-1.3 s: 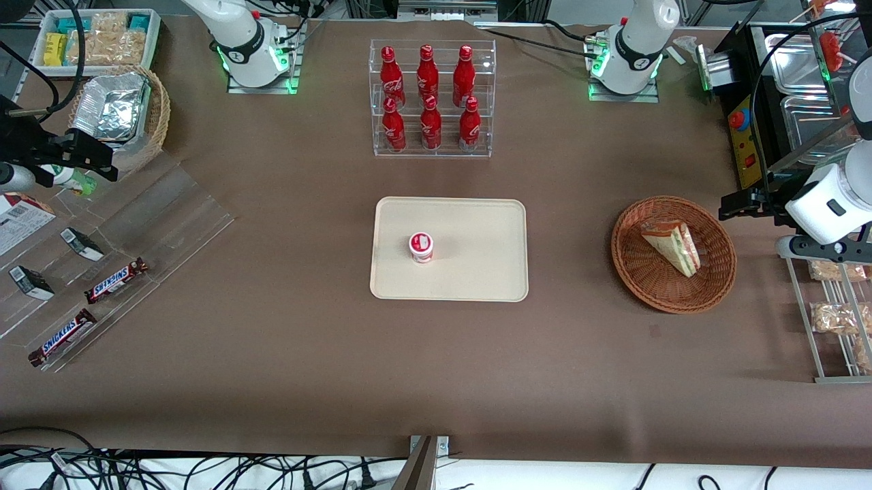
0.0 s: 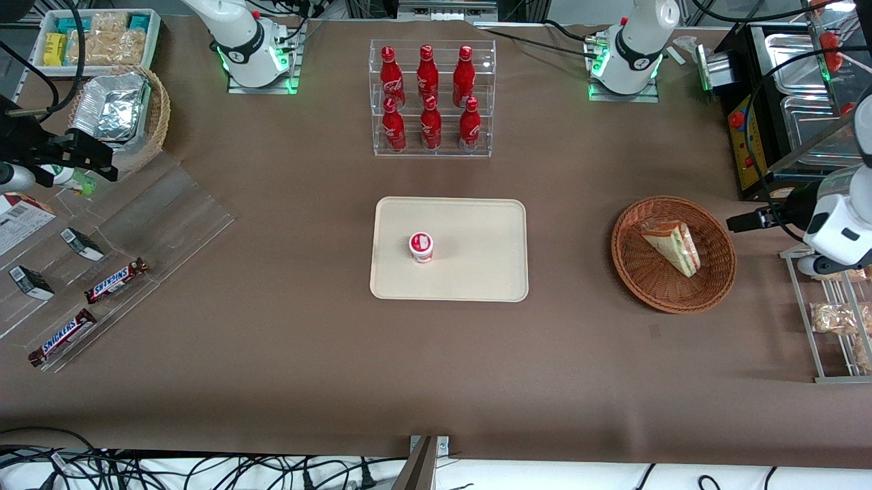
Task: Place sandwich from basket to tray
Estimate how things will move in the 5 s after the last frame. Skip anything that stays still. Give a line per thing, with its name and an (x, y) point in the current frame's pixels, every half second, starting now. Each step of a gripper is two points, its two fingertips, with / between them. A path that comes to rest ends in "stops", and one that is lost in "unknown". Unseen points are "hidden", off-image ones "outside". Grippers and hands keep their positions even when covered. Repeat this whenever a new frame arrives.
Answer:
wrapped triangular sandwich: (673, 246) (673, 246) (673, 246) (673, 246) (673, 246) (671, 243) (663, 226) (597, 228) (520, 233) (504, 243) (488, 253)
gripper: (730, 224)/(776, 213) (702, 244)/(737, 224) (675, 243)/(703, 221) (667, 245)/(693, 224) (663, 245)/(679, 232) (663, 235)/(677, 226) (659, 213)/(678, 205) (578, 196)/(597, 194) (509, 210)/(528, 210) (487, 232)/(504, 231) (477, 237)/(492, 236)

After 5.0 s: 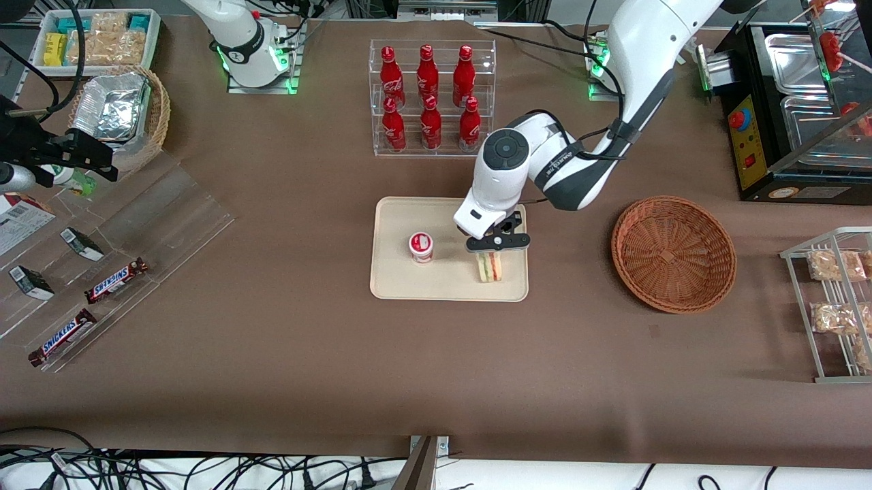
gripper: (477, 237)/(492, 236) (475, 241)/(490, 240) (473, 243)/(488, 242) (474, 244)/(489, 243) (468, 244)/(494, 242) (463, 245)/(500, 242) (462, 234)/(503, 229) (533, 230)/(581, 228) (637, 242)/(688, 242) (704, 248)/(756, 251) (729, 250)/(782, 252)

